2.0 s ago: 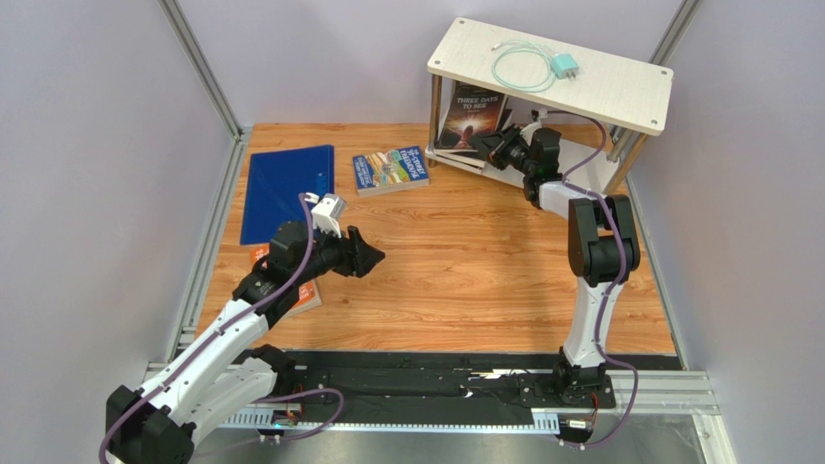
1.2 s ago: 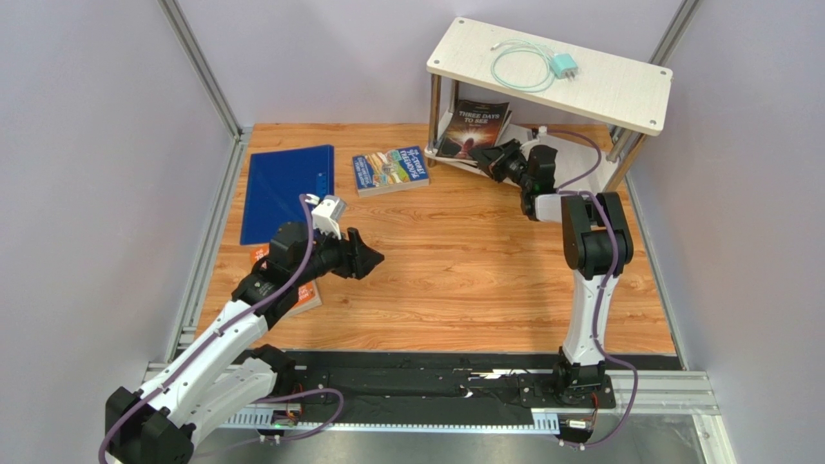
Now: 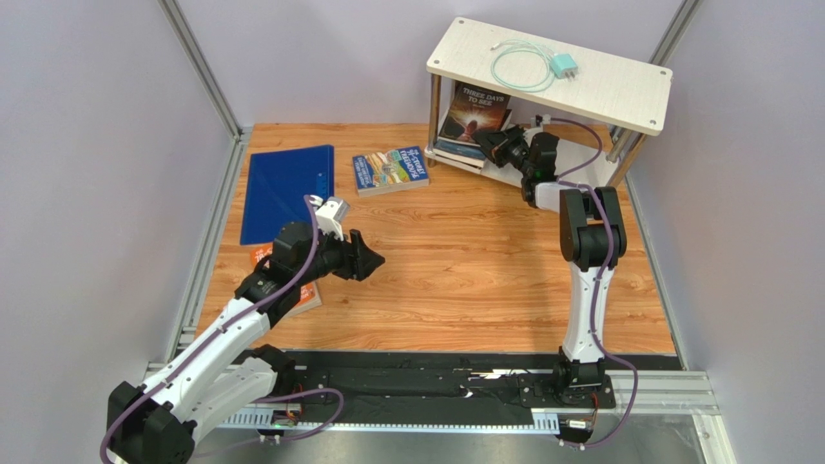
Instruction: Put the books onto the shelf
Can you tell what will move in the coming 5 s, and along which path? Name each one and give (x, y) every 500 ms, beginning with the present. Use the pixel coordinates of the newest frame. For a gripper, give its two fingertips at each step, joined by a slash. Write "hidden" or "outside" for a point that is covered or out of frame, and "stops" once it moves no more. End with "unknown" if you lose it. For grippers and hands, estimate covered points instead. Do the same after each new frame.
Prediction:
dark Three Days to See book: (474, 113) (473, 125) (472, 127) stops
orange Treehouse book: (285, 276) (285, 276) (285, 276) (285, 276) (285, 276) (285, 276) (290, 272) (300, 266) (326, 251) stops
blue folder: (289, 195) (289, 195) (289, 195) (289, 195) (289, 195) (289, 195) (291, 192) (296, 188) (300, 180) stops
robot's left gripper: (366, 252)/(383, 258) (367, 254)/(384, 259) (366, 253)/(383, 259) (336, 256)/(366, 258) (305, 267)/(305, 267) (263, 288)/(263, 288) (259, 284)/(259, 284) (281, 267)/(281, 267) (307, 254)/(307, 254) (312, 252)/(312, 252) (316, 251)/(316, 251)
robot's right gripper: (474, 137)/(474, 138) (470, 145)/(470, 146) (460, 131)/(467, 151) (468, 175)/(485, 196) (404, 237)/(431, 245) (342, 260)/(370, 260) (340, 259)/(369, 259) (336, 256)/(363, 256) (328, 253)/(353, 253) (335, 254)/(353, 255) (333, 251)/(343, 251)

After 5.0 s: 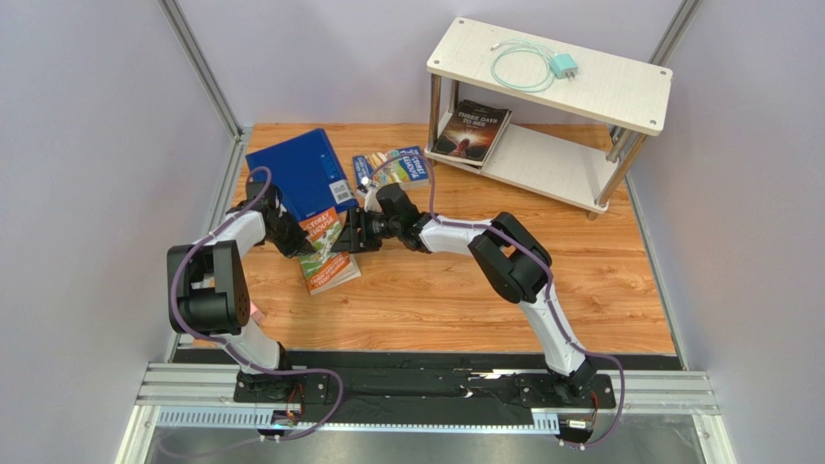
orange Treehouse book: (327, 250) (329, 250) (372, 197) (363, 198) (360, 196) (362, 197) (368, 193) (370, 192) (401, 182) (448, 165) (475, 155)
robot's left gripper: (316, 251)/(316, 251) (304, 257)/(323, 243) (314, 240)/(336, 227) (335, 223)/(348, 215) (357, 215)/(358, 214) (359, 215)/(362, 213) (368, 211)/(369, 210) (367, 207)/(370, 204) (331, 214)/(349, 209) (331, 237)/(350, 231) (330, 246)/(350, 241)
robot's right gripper: (332, 251)/(344, 251) (344, 252)/(345, 252) (389, 208)/(390, 208) (385, 202)/(386, 202) (381, 208)/(381, 208) (394, 209)/(405, 214) (391, 215)/(398, 221) (392, 218)/(392, 219) (417, 209)/(418, 211) (454, 188)/(456, 189) (478, 181)/(480, 183)

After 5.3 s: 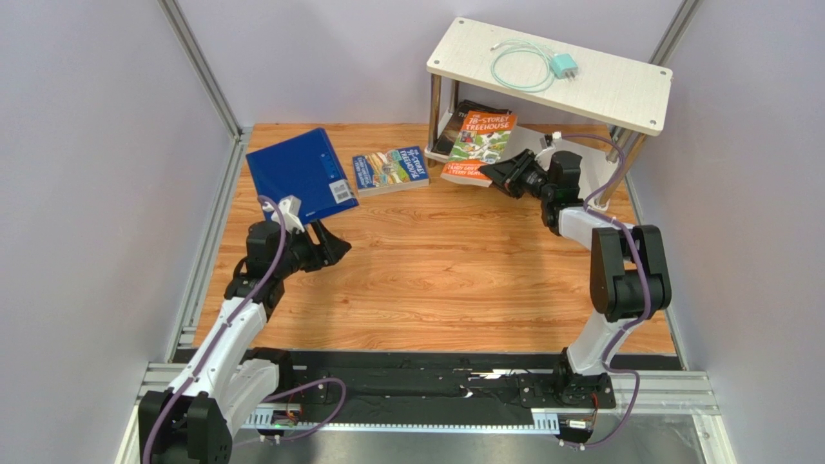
orange Treehouse book: (480, 148) (477, 125) (472, 125) (469, 124) (469, 125) (469, 125) (472, 119) stops
robot's left gripper: (330, 250)/(349, 245) (331, 256)/(350, 251) (333, 263)/(351, 258) (334, 263)/(352, 258) (328, 256)/(348, 251) (342, 201)/(345, 200) (352, 201)/(357, 198) (355, 183)/(360, 180) (355, 186)/(360, 183) (358, 186)/(360, 185) (373, 198)/(376, 197)
robot's right gripper: (483, 170)/(484, 172) (481, 146)/(482, 149) (476, 144)/(477, 147) (473, 130)/(481, 147) (478, 155)/(495, 175) (444, 193)/(470, 206) (431, 177)/(459, 187) (419, 170)/(446, 178) (402, 176)/(427, 183) (400, 178)/(413, 181) (389, 197)/(395, 198)

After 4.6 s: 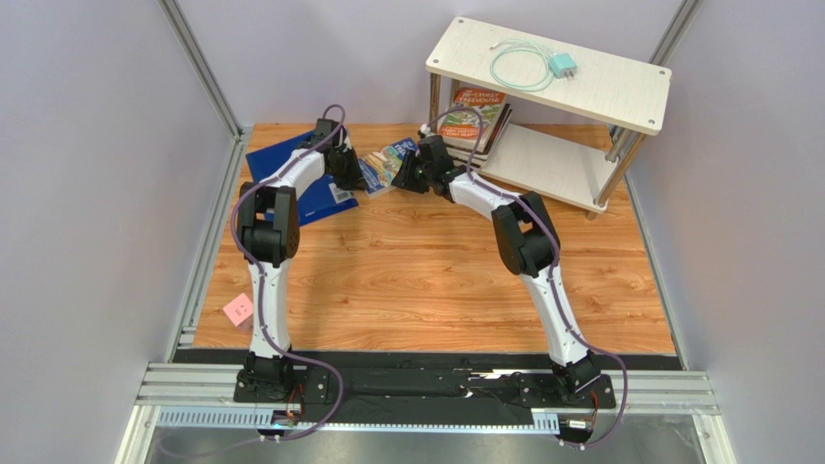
blue Treehouse book: (391, 168) (394, 169) (391, 171) (391, 171) (392, 183) (413, 222) (411, 225) (404, 230) (399, 233) (392, 219) (384, 230)
robot's left gripper: (366, 189)/(368, 188) (377, 202)/(379, 201) (362, 176)/(362, 176) (353, 165)/(353, 165) (367, 187)/(367, 187) (394, 249)/(394, 249) (397, 257)/(397, 257) (372, 254)/(385, 252) (345, 249)/(376, 242) (355, 232)/(379, 223) (371, 224)/(376, 222)
robot's right gripper: (395, 184)/(402, 186) (389, 198)/(396, 200) (397, 203)/(407, 206) (393, 194)/(411, 202) (396, 190)/(413, 198) (417, 212)/(431, 217) (402, 216)/(416, 218) (409, 225)/(412, 225) (406, 231)/(408, 232) (403, 210)/(404, 211) (393, 227)/(411, 234)

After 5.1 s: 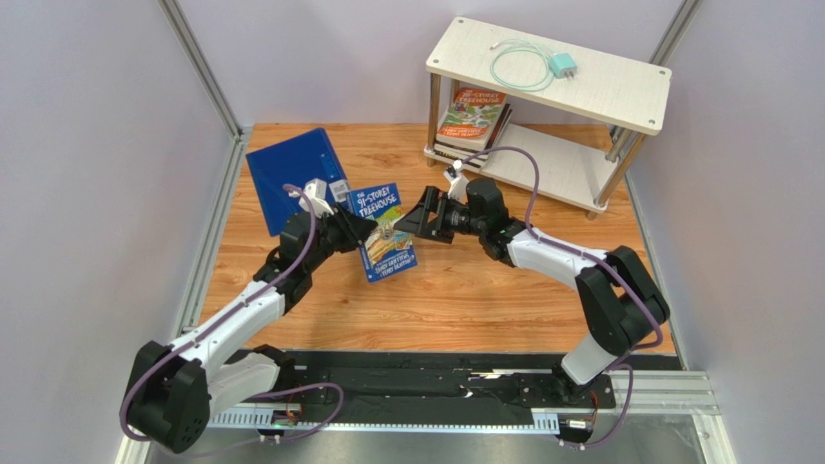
blue Treehouse book: (383, 232) (386, 211) (405, 207) (417, 205) (444, 200) (474, 152) (468, 151) (474, 124) (473, 108) stops
robot's left gripper: (369, 223)/(374, 221) (372, 202)/(377, 201) (394, 194)/(397, 195) (401, 193)/(403, 193) (361, 204)/(380, 196) (344, 244)/(366, 236) (345, 259)/(366, 252) (345, 270)/(367, 264) stops
robot's right gripper: (395, 227)/(414, 233) (416, 236)/(432, 236) (420, 238)/(436, 237) (427, 236)/(429, 235) (451, 232)/(454, 233) (481, 181)/(483, 182) (473, 176)/(475, 178) (479, 147)/(480, 149) (482, 124)/(482, 127) stops

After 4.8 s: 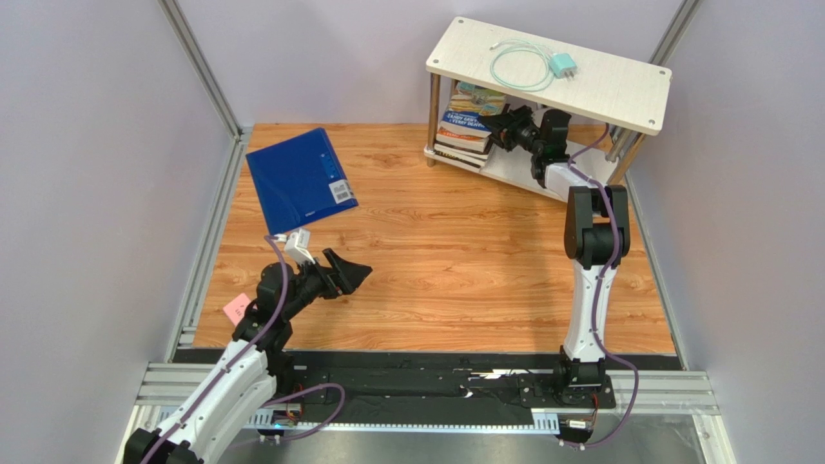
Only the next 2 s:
robot's left gripper: (349, 271)/(369, 267) (349, 271)/(369, 268) (347, 273)/(368, 271) (336, 279)/(363, 275) (335, 242)/(366, 240)
robot's right gripper: (481, 121)/(482, 124) (475, 114)/(478, 131) (477, 128)/(490, 150) (497, 206)/(523, 225) (520, 235)/(555, 250)

